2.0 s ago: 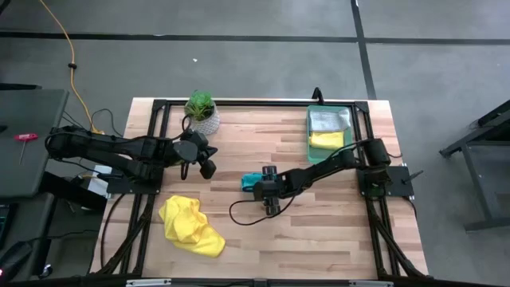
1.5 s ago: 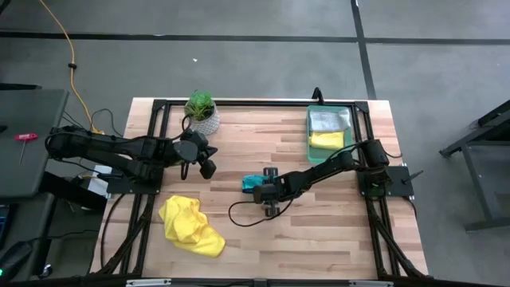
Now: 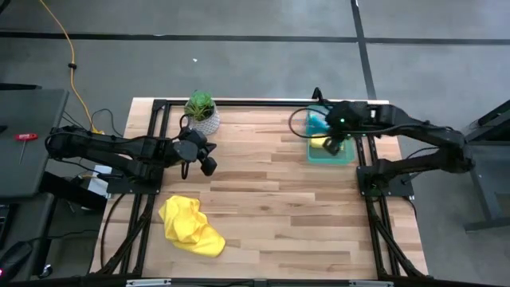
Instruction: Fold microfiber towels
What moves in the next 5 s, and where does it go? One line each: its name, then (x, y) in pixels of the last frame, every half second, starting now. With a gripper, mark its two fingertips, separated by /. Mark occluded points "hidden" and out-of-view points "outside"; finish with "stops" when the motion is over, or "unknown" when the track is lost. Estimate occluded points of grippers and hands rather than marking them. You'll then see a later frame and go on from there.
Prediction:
folded blue towel: (328, 124) (328, 123) (329, 130) (328, 144) (329, 151) stops
robot's left gripper: (216, 146)/(216, 146) (216, 146)/(216, 146) (216, 146)/(216, 146) (216, 146)/(216, 146) (216, 147)/(216, 147) (216, 147)/(216, 147) (216, 147)/(216, 147) (216, 147)/(216, 147) (216, 147)/(216, 147) (218, 154)/(218, 154) (215, 162)/(217, 168)
robot's right gripper: (325, 132)/(325, 132) (335, 134)/(335, 134) (330, 134)/(330, 134) (326, 151)/(326, 151) (332, 156)/(332, 156) (333, 157)/(333, 156) (334, 152)/(335, 142) (334, 149)/(335, 148) (334, 157)/(334, 157) (320, 129)/(320, 129) (291, 148)/(293, 144)

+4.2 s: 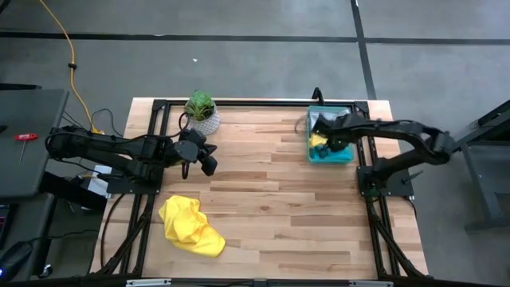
yellow microfiber towel: (190, 227) (190, 227) (190, 227) (190, 227) (190, 227) (190, 227) (190, 226) (205, 214) (220, 202) (234, 190) (234, 190)
robot's left gripper: (216, 147)/(216, 147) (217, 157)/(218, 157) (207, 182)/(208, 192) (193, 221)/(194, 232) (196, 221)/(201, 230) (199, 226)/(200, 229) (213, 205)/(213, 205) (245, 154)/(245, 154) (221, 192)/(221, 192) (209, 211)/(209, 211) (216, 207)/(216, 207)
robot's right gripper: (334, 149)/(334, 149) (309, 130)/(309, 130) (283, 157)/(286, 150) (279, 161)/(283, 153) (280, 162)/(283, 154) (280, 162)/(284, 154) (280, 162)/(284, 153) (280, 159)/(284, 152) (280, 160)/(284, 152) (271, 181)/(272, 170) (268, 191)/(262, 180)

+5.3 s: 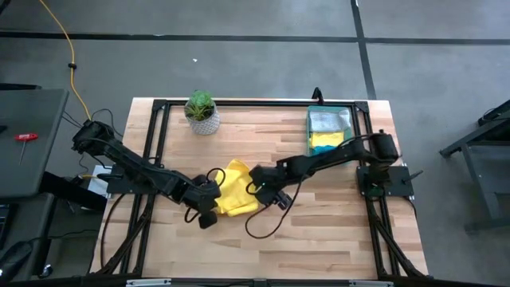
yellow microfiber towel: (234, 190) (234, 190) (235, 190) (237, 176) (241, 152) (248, 144) (252, 180) (251, 199) (250, 199) (247, 188) (247, 192)
robot's left gripper: (217, 206)/(217, 206) (217, 205)/(217, 205) (217, 205)/(217, 205) (220, 188)/(220, 188) (214, 119)/(214, 119) (208, 127)/(208, 127) (200, 169)/(200, 169) (206, 167)/(206, 167) (211, 157)/(211, 157) (213, 141)/(213, 141) (217, 155)/(217, 155)
robot's right gripper: (265, 199)/(257, 190) (267, 197)/(259, 189) (266, 195)/(265, 194) (272, 182)/(272, 182) (288, 132)/(288, 132) (296, 137)/(296, 137) (305, 169)/(305, 169) (300, 164)/(300, 164) (291, 163)/(291, 163) (292, 147)/(292, 147) (289, 158)/(289, 158)

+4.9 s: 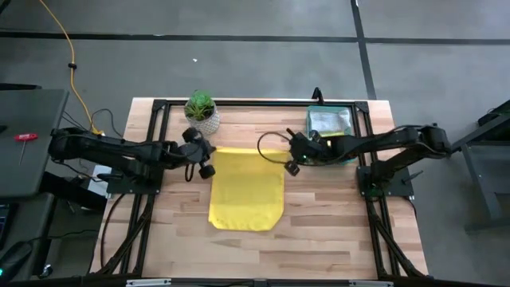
yellow microfiber towel: (247, 189) (247, 201) (247, 204) stops
robot's left gripper: (215, 148)/(215, 148) (215, 180)/(215, 180) (210, 200)/(210, 200) (210, 214)/(210, 214) (210, 218)/(210, 219) (207, 217)/(205, 225) (214, 196)/(214, 203) (217, 213)/(217, 213) (205, 235)/(205, 235) (208, 207)/(208, 207) (213, 183)/(213, 187)
robot's right gripper: (290, 151)/(290, 151) (289, 193)/(289, 193) (287, 216)/(287, 216) (289, 221)/(289, 221) (289, 222)/(289, 221) (292, 225)/(294, 215) (288, 203)/(292, 192) (288, 201)/(291, 190) (288, 201)/(292, 190) (287, 199)/(290, 188) (285, 194)/(289, 183)

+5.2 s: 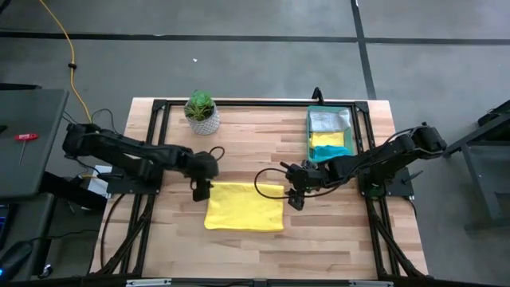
yellow microfiber towel: (245, 206) (245, 206) (244, 205) (244, 205) (246, 205) (253, 200) (255, 191) (255, 196) (255, 200) stops
robot's left gripper: (212, 180)/(212, 187) (212, 183)/(212, 191) (212, 184)/(212, 185) (212, 185)/(212, 185) (212, 188)/(212, 189) (218, 182)/(218, 182) (221, 171)/(221, 171) (217, 186)/(217, 186) (219, 195)/(219, 195) (220, 195)/(220, 195) (216, 200)/(215, 207)
robot's right gripper: (285, 193)/(289, 183) (285, 193)/(289, 183) (284, 194)/(288, 184) (278, 193)/(281, 183) (280, 192)/(281, 186) (287, 180)/(287, 180) (290, 176)/(290, 176) (292, 190)/(292, 190) (293, 199)/(293, 199) (292, 206)/(292, 206) (293, 217)/(294, 208)

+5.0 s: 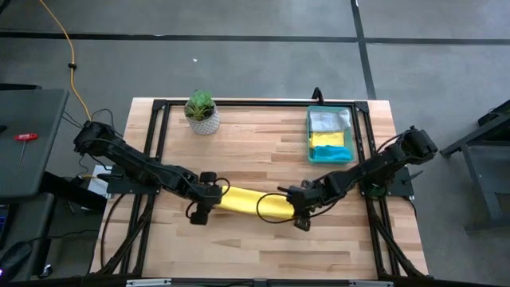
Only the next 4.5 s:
robot's left gripper: (216, 200)/(215, 207) (225, 193)/(223, 202) (233, 201)/(233, 204) (233, 205)/(233, 206) (234, 204)/(234, 206) (234, 201)/(234, 206) (231, 199)/(231, 209) (221, 186)/(221, 196) (218, 196)/(218, 197) (215, 198)/(215, 198)
robot's right gripper: (293, 217)/(294, 208) (290, 204)/(293, 194) (280, 209)/(284, 200) (285, 203)/(288, 193) (284, 201)/(286, 191) (281, 209)/(282, 199) (284, 209)/(285, 199) (300, 203)/(302, 193) (300, 210)/(305, 205) (296, 207)/(303, 206)

